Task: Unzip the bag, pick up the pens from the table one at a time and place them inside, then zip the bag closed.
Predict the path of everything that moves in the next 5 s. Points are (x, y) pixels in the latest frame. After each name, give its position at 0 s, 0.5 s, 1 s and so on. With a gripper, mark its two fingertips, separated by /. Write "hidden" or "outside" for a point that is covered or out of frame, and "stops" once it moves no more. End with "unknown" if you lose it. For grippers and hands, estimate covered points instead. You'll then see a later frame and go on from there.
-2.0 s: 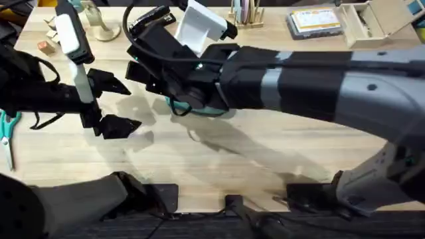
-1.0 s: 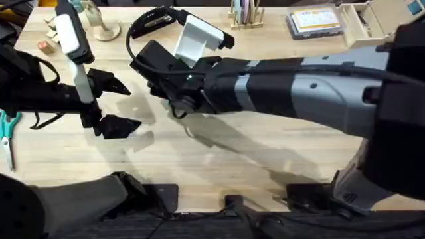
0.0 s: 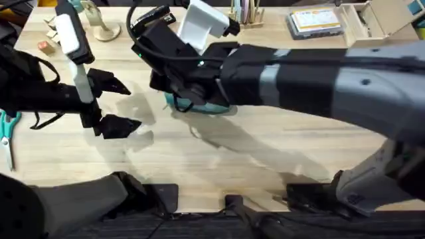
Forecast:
robot's left gripper: (131, 94)/(143, 120) (134, 85)/(147, 111) (147, 80)/(157, 108) (163, 80)/(170, 107) (166, 72)/(174, 99) (171, 83)/(171, 83) (173, 82)/(173, 82) (172, 86)/(172, 86) (172, 86)/(172, 86) (172, 86)/(172, 86) (168, 73)/(176, 97)
robot's right gripper: (166, 77)/(166, 77) (162, 73)/(162, 74) (160, 80)/(160, 80) (161, 79)/(161, 79) (161, 79)/(161, 79) (163, 75)/(163, 75) (197, 65)/(197, 65) (243, 51)/(244, 51) (255, 17)/(255, 17) (227, 52)/(254, 47) (214, 67)/(252, 54)

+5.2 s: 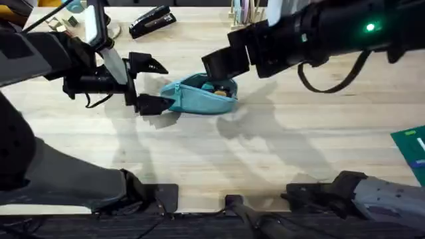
robot's left gripper: (168, 73)/(175, 97) (151, 75)/(159, 103) (145, 76)/(154, 104) (145, 76)/(154, 104) (145, 76)/(154, 104) (145, 76)/(154, 104) (146, 77)/(154, 104) (146, 77)/(154, 104) (153, 71)/(162, 100) (169, 66)/(176, 94) (174, 82)/(174, 82)
robot's right gripper: (214, 67)/(252, 53) (195, 78)/(236, 72) (154, 102)/(196, 94) (146, 103)/(183, 99) (153, 90)/(188, 88) (167, 88)/(186, 87) (182, 86)/(184, 86) (183, 86)/(183, 86) (180, 73)/(180, 73) (180, 73)/(180, 73) (190, 75)/(190, 75)

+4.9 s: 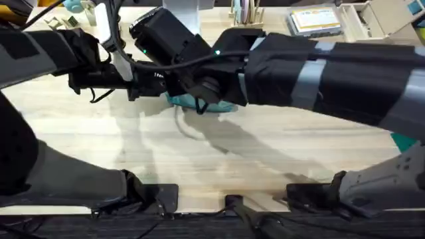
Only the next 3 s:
teal zippered pencil pouch: (202, 92) (205, 88) (210, 87) (211, 88) (208, 88) stops
robot's left gripper: (173, 81)/(173, 81) (175, 83)/(175, 83) (179, 83)/(179, 84) (180, 83)/(180, 83) (176, 84)/(176, 84) (176, 83)/(176, 86) (172, 72)/(179, 97)
robot's right gripper: (183, 74)/(184, 74) (229, 66)/(229, 66) (256, 64)/(256, 64) (261, 80)/(261, 80) (267, 62)/(301, 65) (263, 70)/(304, 61) (272, 70)/(316, 66)

